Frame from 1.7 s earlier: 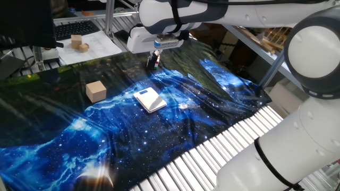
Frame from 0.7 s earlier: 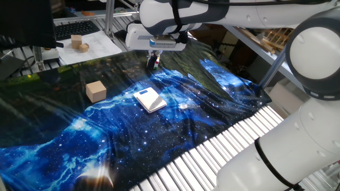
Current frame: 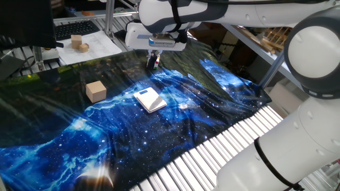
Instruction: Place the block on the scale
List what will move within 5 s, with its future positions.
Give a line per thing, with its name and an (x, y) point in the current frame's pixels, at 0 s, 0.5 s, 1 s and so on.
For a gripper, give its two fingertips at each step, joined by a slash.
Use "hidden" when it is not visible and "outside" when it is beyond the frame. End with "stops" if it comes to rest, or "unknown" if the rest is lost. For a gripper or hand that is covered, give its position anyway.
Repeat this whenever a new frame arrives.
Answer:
gripper: (151, 68)/(151, 68) (151, 68)/(151, 68) (151, 68)/(151, 68) (150, 68)/(150, 68) (150, 68)/(150, 68) (151, 68)/(151, 68) (150, 68)/(150, 68) (150, 68)/(150, 68) (150, 68)/(150, 68) (143, 70)/(143, 70) (135, 71)/(135, 71)

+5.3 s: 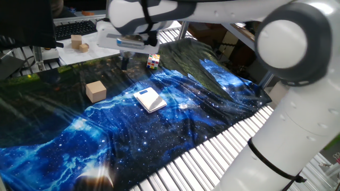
gripper: (125, 70)/(125, 70) (118, 71)/(118, 71) (115, 74)/(115, 74) (115, 74)/(115, 74) (115, 74)/(115, 74) (113, 74)/(113, 74) (105, 75)/(105, 75) (100, 76)/(100, 76) (95, 79)/(95, 79) stops

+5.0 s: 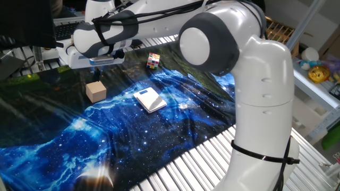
gripper: (96, 81)/(96, 81) (95, 83)/(95, 83) (96, 84)/(96, 84) (97, 85)/(97, 85) (97, 85)/(97, 85) (97, 85)/(97, 85) (97, 85)/(97, 85) (105, 84)/(86, 89) (105, 86)/(86, 91) stops

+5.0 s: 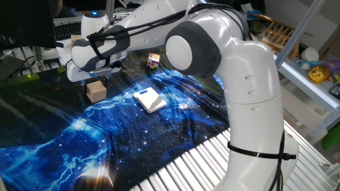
wooden block: (96, 92) (96, 92) (96, 91) (98, 88) (104, 86) (109, 84) (112, 84) (114, 84) (115, 85) (115, 86) (119, 86)
gripper: (105, 88)/(86, 93) (105, 88)/(86, 93) (102, 89)/(89, 92) (104, 85)/(91, 88) (109, 81)/(96, 84) (116, 80)/(104, 83) (120, 81)/(107, 84) (120, 81)/(107, 84) (120, 82)/(107, 83) (121, 82)/(108, 84) (124, 84)/(111, 86)

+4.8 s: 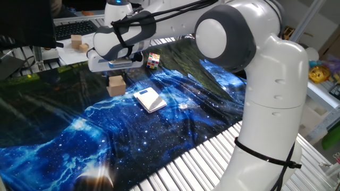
wooden block: (116, 86) (125, 86) (132, 85) (141, 86) (148, 88) (151, 90) (152, 92) stops
gripper: (122, 83)/(108, 85) (129, 84)/(117, 86) (137, 83)/(124, 85) (146, 84)/(135, 87) (152, 85)/(141, 88) (156, 87)/(146, 91) (156, 88)/(146, 92) stops

